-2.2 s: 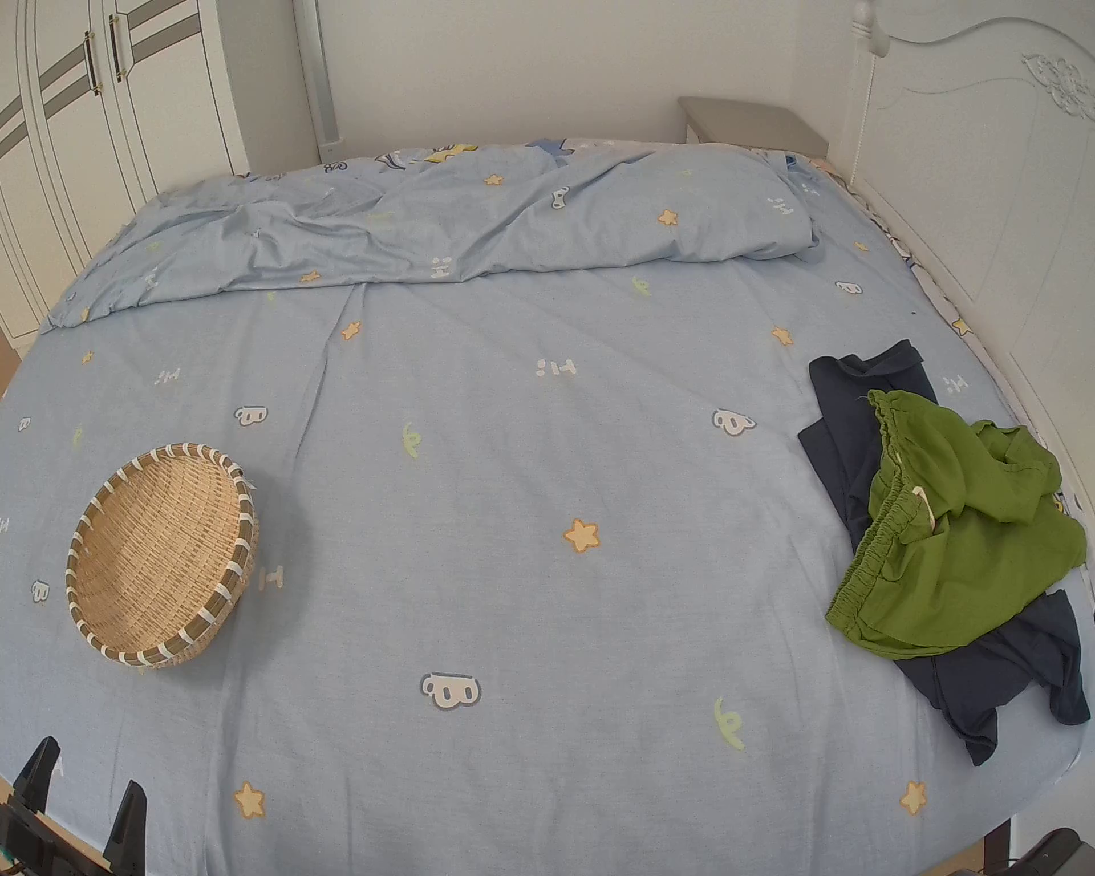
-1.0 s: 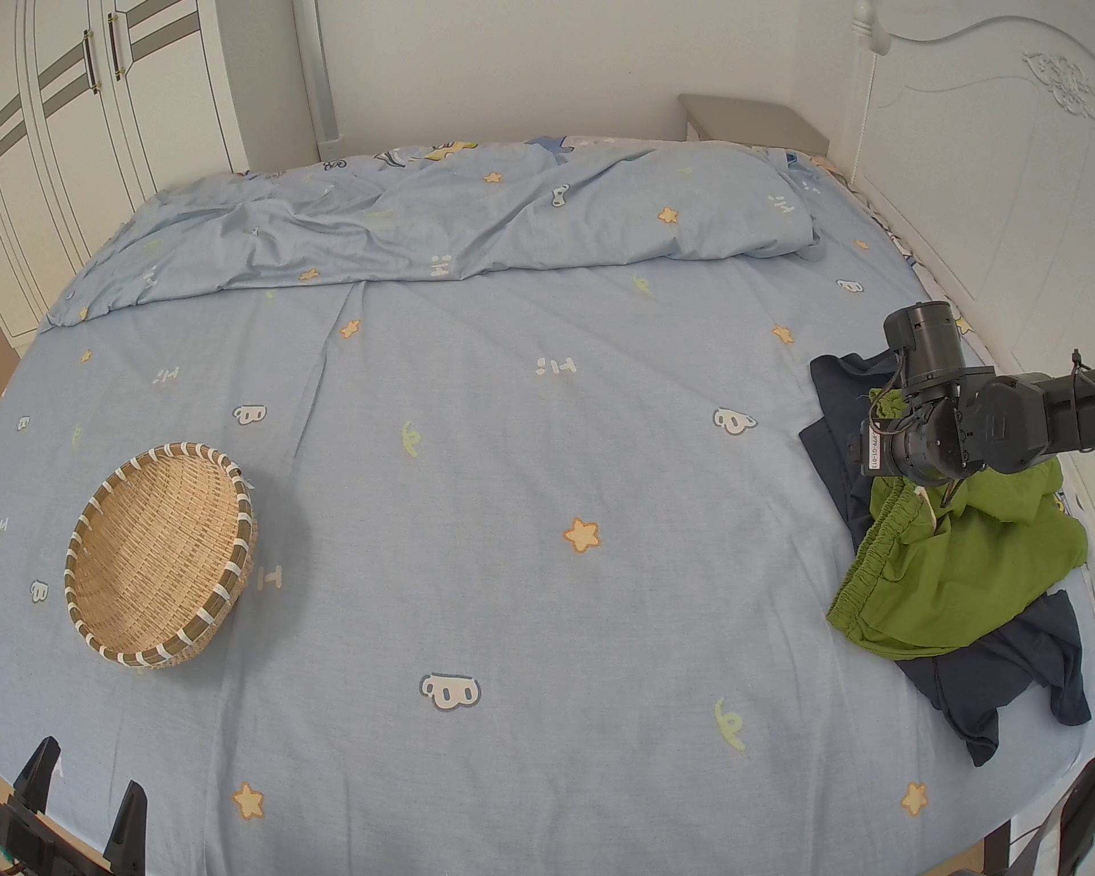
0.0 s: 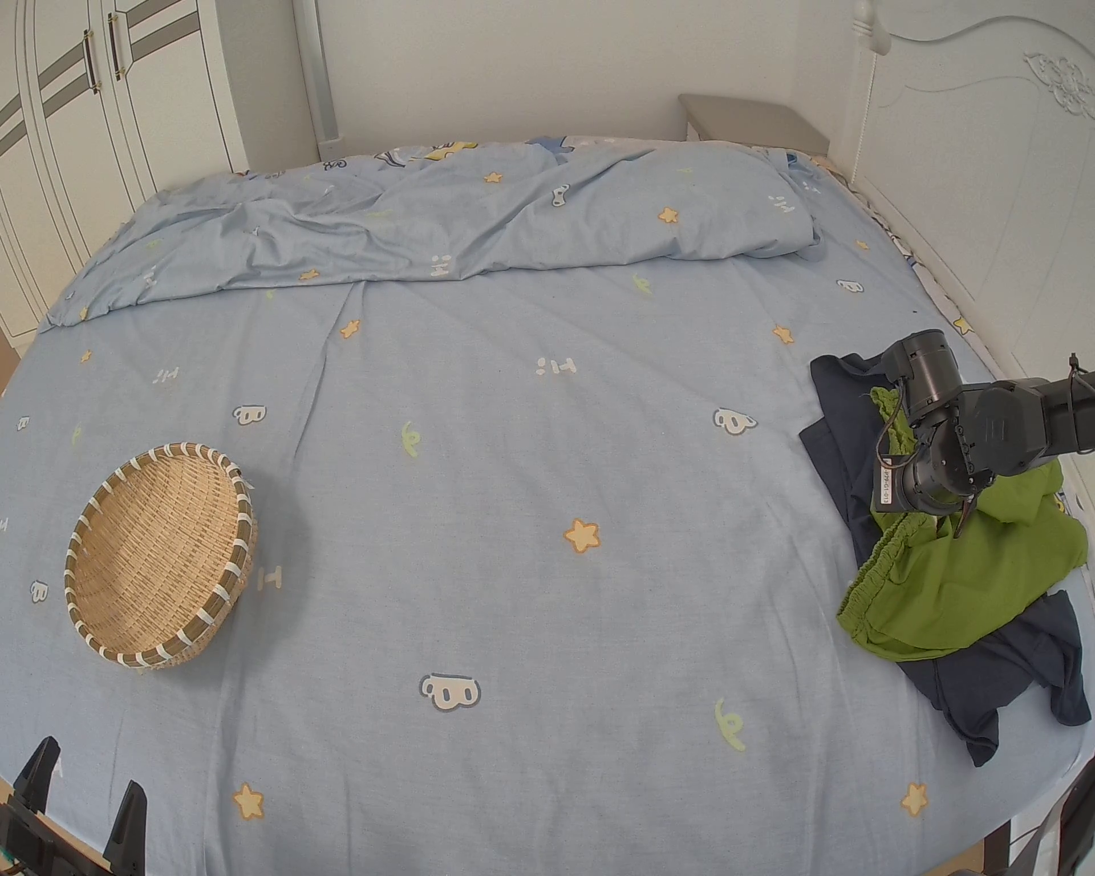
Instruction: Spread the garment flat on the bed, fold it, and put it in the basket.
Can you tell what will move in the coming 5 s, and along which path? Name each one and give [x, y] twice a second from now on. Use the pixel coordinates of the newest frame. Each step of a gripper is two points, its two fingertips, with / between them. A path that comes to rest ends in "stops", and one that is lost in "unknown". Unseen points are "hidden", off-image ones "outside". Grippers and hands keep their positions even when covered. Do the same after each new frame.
green drawstring shorts: [958, 530] [943, 519] [907, 519] [789, 564] [670, 609] [599, 637] stops
robot's left gripper: [50, 734]/[130, 780] [50, 734]/[130, 780] [50, 734]/[130, 780] [50, 734]/[130, 780] [51, 734]/[130, 780] [52, 734]/[133, 782] [19, 678]/[66, 750] [217, 683]/[252, 702] [296, 730]/[336, 734] [331, 727]/[371, 718] [338, 734]/[378, 723]
robot's right gripper: [899, 496]/[909, 496] [896, 448]/[906, 450] [762, 392]/[773, 398] [472, 395]/[491, 402] [406, 480]/[497, 498] [427, 489]/[558, 520] [654, 461]/[741, 514] [775, 519]/[825, 562] [807, 529]/[838, 570] [811, 551]/[842, 587] [811, 553]/[842, 588]

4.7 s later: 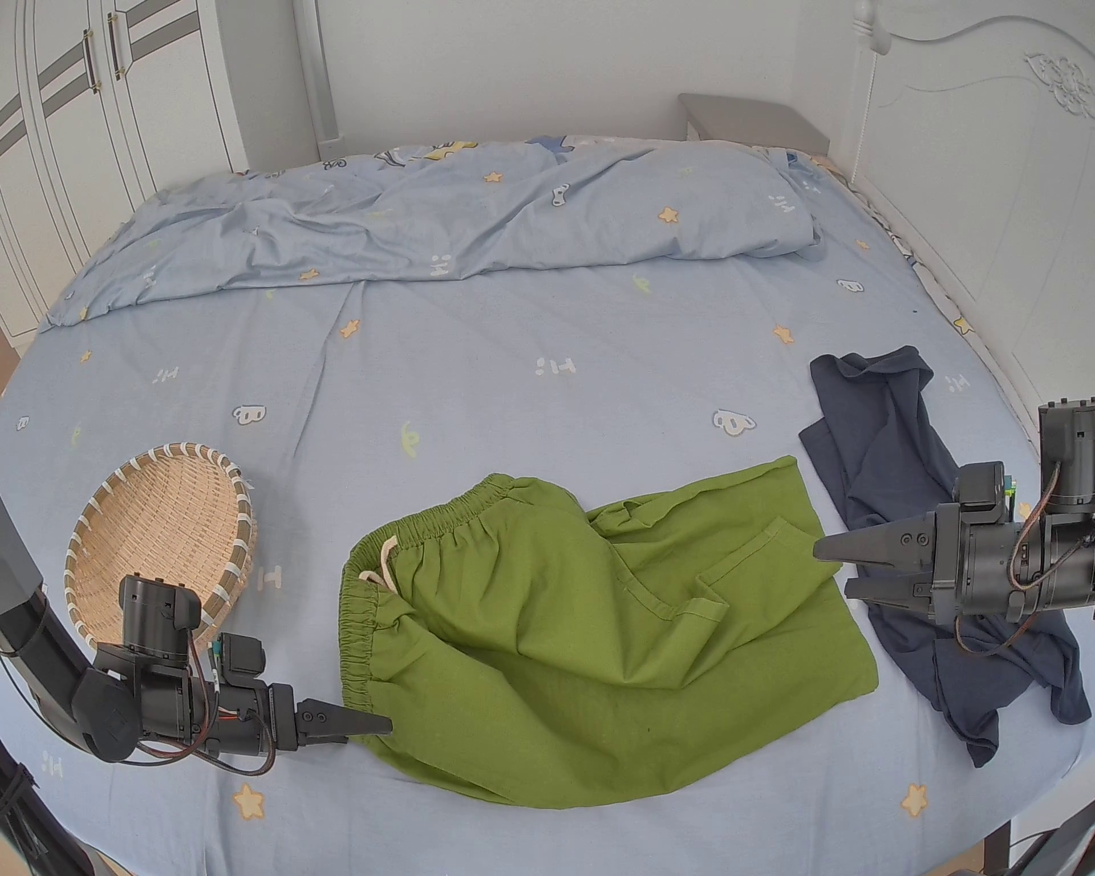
green drawstring shorts: [600, 637] [600, 637] [599, 637] [597, 637] [585, 638] [575, 640] [573, 640] [573, 640] [573, 640] [576, 654] [579, 704]
robot's left gripper: [342, 728]/[382, 718] [339, 734]/[379, 722] [359, 725]/[389, 717] [345, 724]/[348, 722] [313, 757]/[315, 755] [298, 753]/[300, 751] [298, 754]/[300, 753] [299, 755]/[301, 753] [299, 755]/[301, 753] [295, 762]/[297, 760] [289, 830]/[292, 828]
robot's right gripper: [811, 553]/[842, 588] [811, 554]/[842, 589] [812, 553]/[843, 589] [812, 563]/[843, 597] [840, 651]/[876, 668] [822, 696]/[857, 710] [816, 683]/[843, 701] [814, 681]/[835, 699] [840, 693]/[841, 695] [857, 703]/[859, 704] [869, 773]/[871, 774]

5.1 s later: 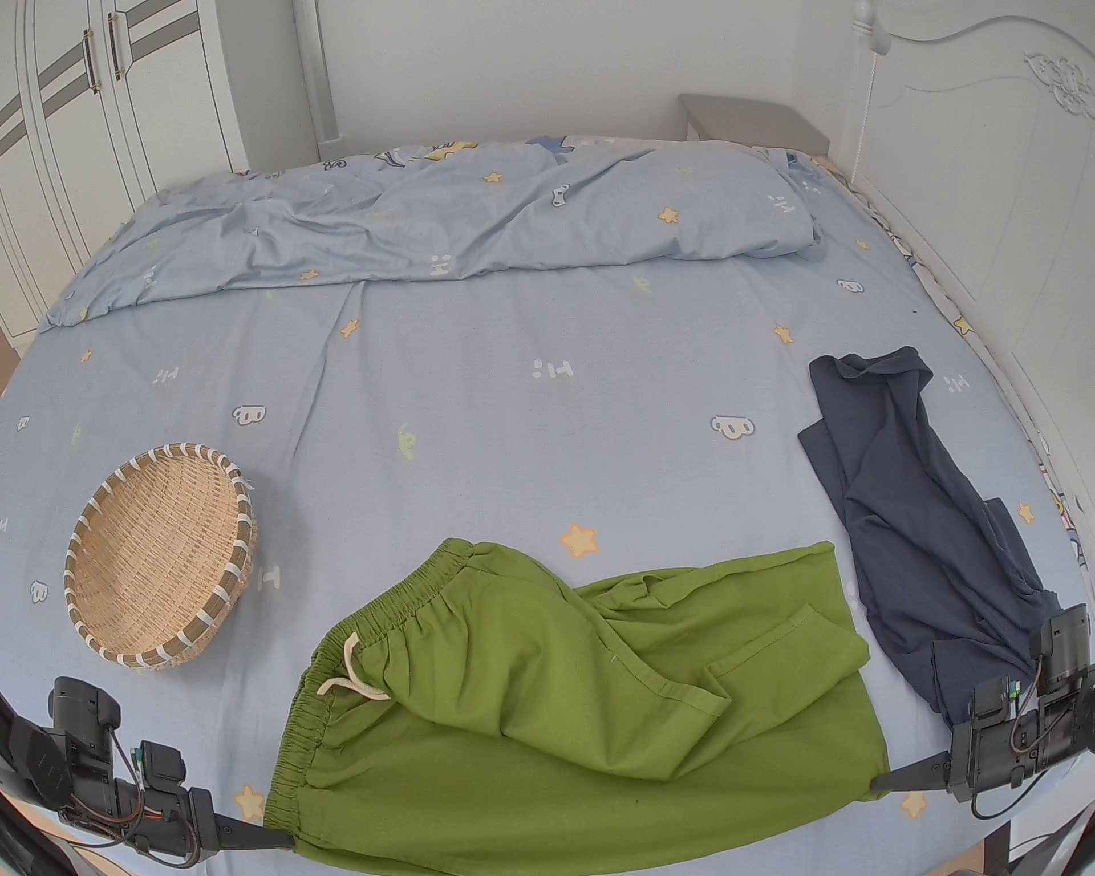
green drawstring shorts: [580, 715] [578, 743] [573, 749] [575, 749] [575, 749] [575, 749] [575, 749] [575, 749] [573, 746] [565, 731] [560, 725]
robot's left gripper: [282, 837]/[285, 835] [267, 845]/[270, 844] [269, 869]/[274, 869] [252, 870]/[296, 865] [223, 776]/[266, 764] [269, 569]/[316, 544] [382, 553]/[439, 525] [414, 605]/[472, 583] [446, 601]/[451, 599] [383, 548]/[388, 545] [356, 546]/[361, 543]
robot's right gripper: [870, 783]/[872, 785] [868, 830]/[871, 830] [864, 816]/[867, 817] [844, 816]/[884, 818] [875, 736]/[912, 736] [909, 523]/[943, 527] [871, 490]/[907, 492] [859, 501]/[896, 502] [854, 508]/[891, 509] [844, 533]/[883, 538] [835, 567]/[875, 573]

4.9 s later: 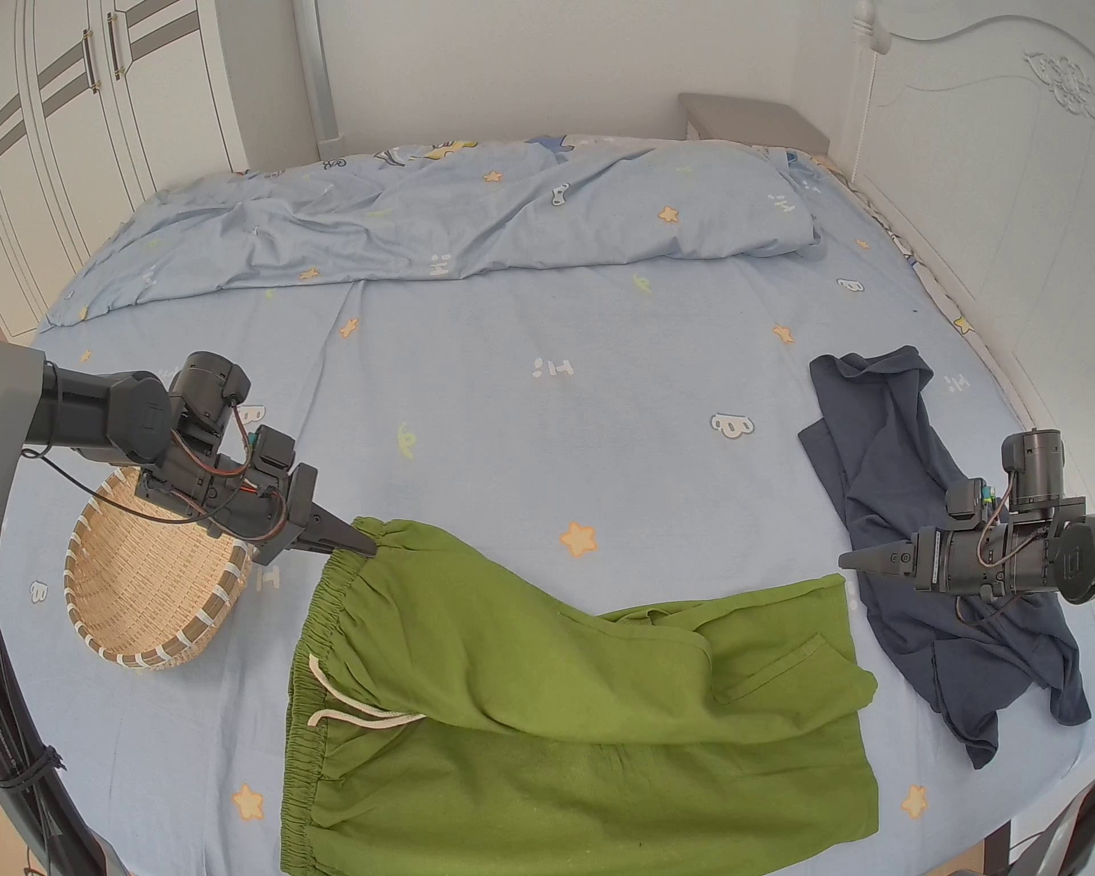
green drawstring shorts: [559, 724] [563, 730] [567, 737] [568, 739] [567, 737] [568, 725] [576, 676] [574, 632] [567, 613] [568, 617] [567, 623]
robot's left gripper: [363, 545]/[368, 542] [377, 600]/[382, 598] [376, 601]/[381, 599] [373, 595]/[377, 593] [371, 592]/[376, 590] [351, 564]/[356, 561] [314, 492]/[318, 489] [290, 457]/[294, 454] [279, 451]/[283, 449] [285, 454]/[289, 452] [286, 453]/[301, 444]
robot's right gripper: [836, 563]/[877, 569] [823, 606]/[864, 603] [790, 647]/[832, 634] [777, 674]/[820, 661] [797, 675]/[800, 674] [800, 582]/[803, 582] [804, 422]/[807, 423] [776, 345]/[779, 345] [753, 326]/[756, 326] [743, 339]/[746, 340] [733, 353]/[742, 355]

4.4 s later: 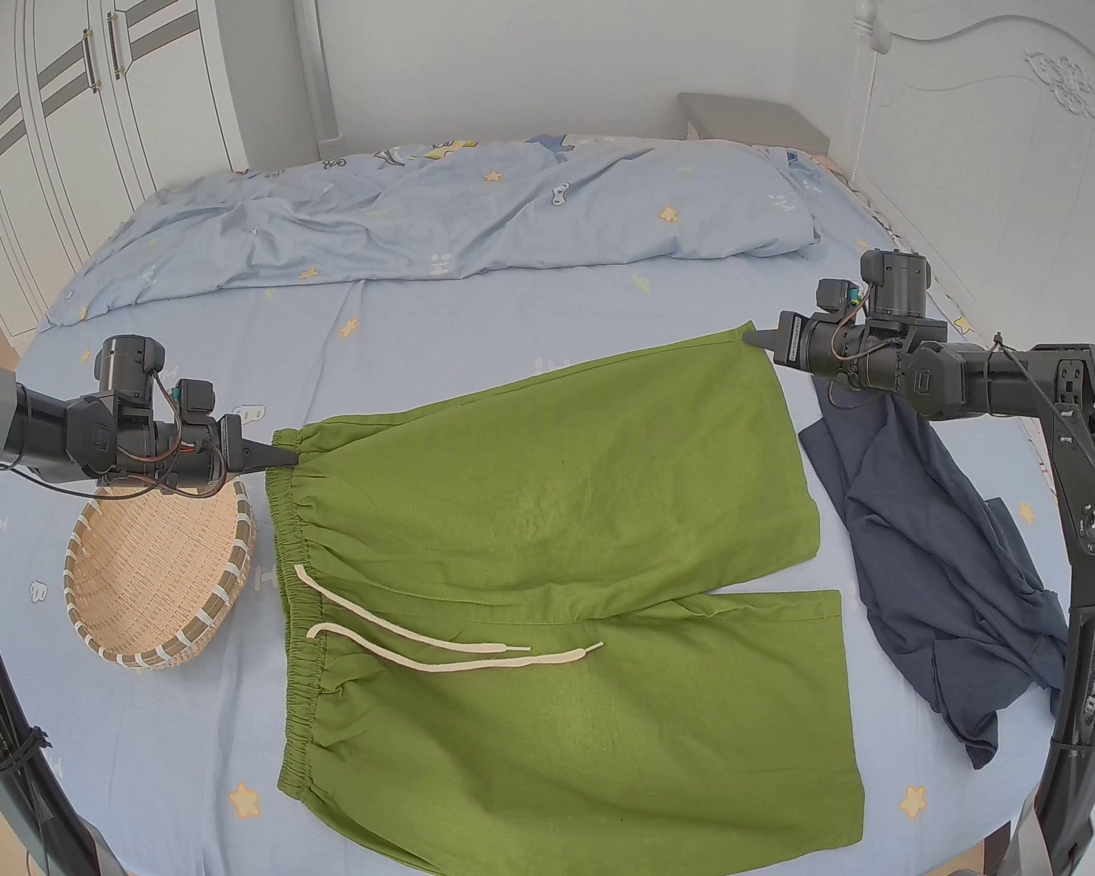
robot's left gripper: [284, 456]/[288, 454] [290, 450]/[296, 446] [279, 462]/[318, 438] [282, 462]/[323, 435] [274, 623]/[315, 600] [275, 793]/[317, 792] [282, 778]/[324, 778] [294, 765]/[324, 764] [299, 780]/[304, 780] [282, 795]/[286, 795] [280, 793]/[284, 793]
robot's right gripper: [744, 340]/[748, 341] [737, 352]/[740, 353] [712, 350]/[764, 365] [758, 351]/[809, 378] [800, 500]/[847, 524] [803, 682]/[844, 680] [805, 704]/[845, 697] [805, 708]/[846, 700] [810, 742]/[851, 731] [821, 823]/[865, 807] [799, 860]/[843, 834]

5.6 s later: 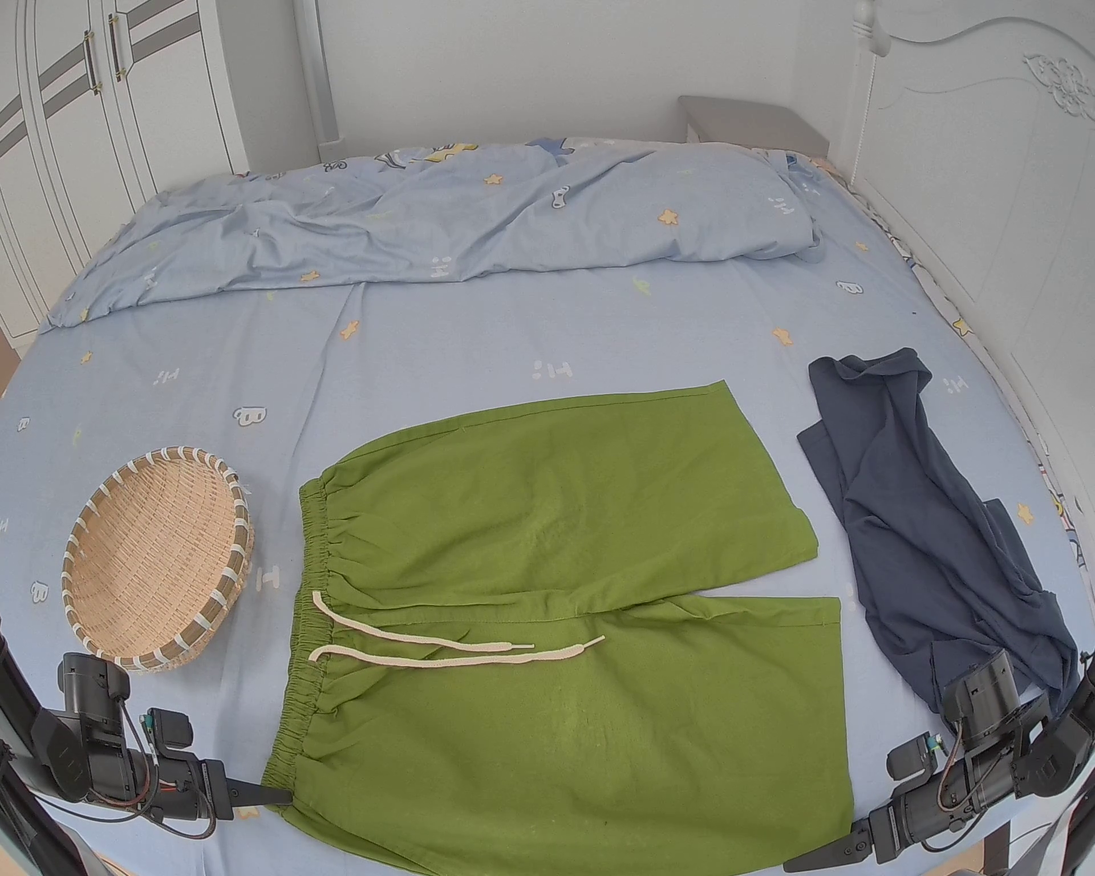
green drawstring shorts: [565, 637] [565, 637] [565, 637] [566, 631] [570, 573] [573, 515] [571, 500] [568, 495] [565, 506] stops
robot's left gripper: [279, 793]/[284, 793] [276, 791]/[280, 791] [272, 795]/[276, 794] [276, 768]/[279, 765] [252, 614]/[256, 609] [262, 517]/[266, 511] [262, 474]/[265, 468] [280, 474]/[284, 468] [295, 476]/[298, 470] [298, 493]/[332, 440] [325, 444]/[358, 386]
robot's right gripper: [782, 869]/[823, 842] [815, 861]/[818, 859] [832, 848]/[836, 846] [858, 768]/[862, 767] [878, 530]/[881, 531] [828, 387]/[832, 390] [791, 333]/[795, 335] [774, 357]/[778, 360] [766, 380]/[769, 382] [729, 393]/[774, 413] [730, 408]/[774, 428]

